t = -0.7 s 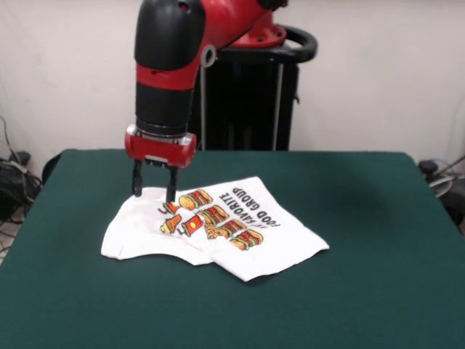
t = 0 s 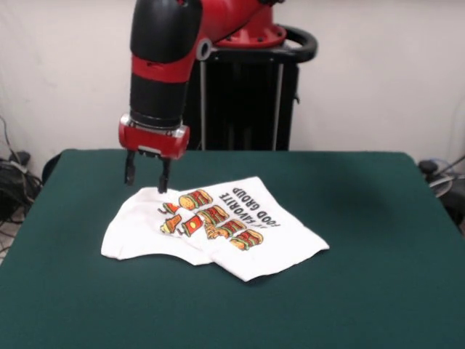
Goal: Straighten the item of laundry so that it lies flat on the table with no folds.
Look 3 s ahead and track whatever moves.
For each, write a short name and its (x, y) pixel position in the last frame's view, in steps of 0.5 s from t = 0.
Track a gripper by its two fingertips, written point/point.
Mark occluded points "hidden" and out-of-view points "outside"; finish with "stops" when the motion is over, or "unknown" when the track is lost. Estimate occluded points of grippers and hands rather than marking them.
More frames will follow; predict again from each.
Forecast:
gripper: (158, 191)/(135, 187) (166, 189)/(143, 185) (169, 201)/(147, 195) (177, 210)/(156, 205) (169, 209)/(169, 209) (170, 209)/(170, 209) (168, 204)/(168, 204)

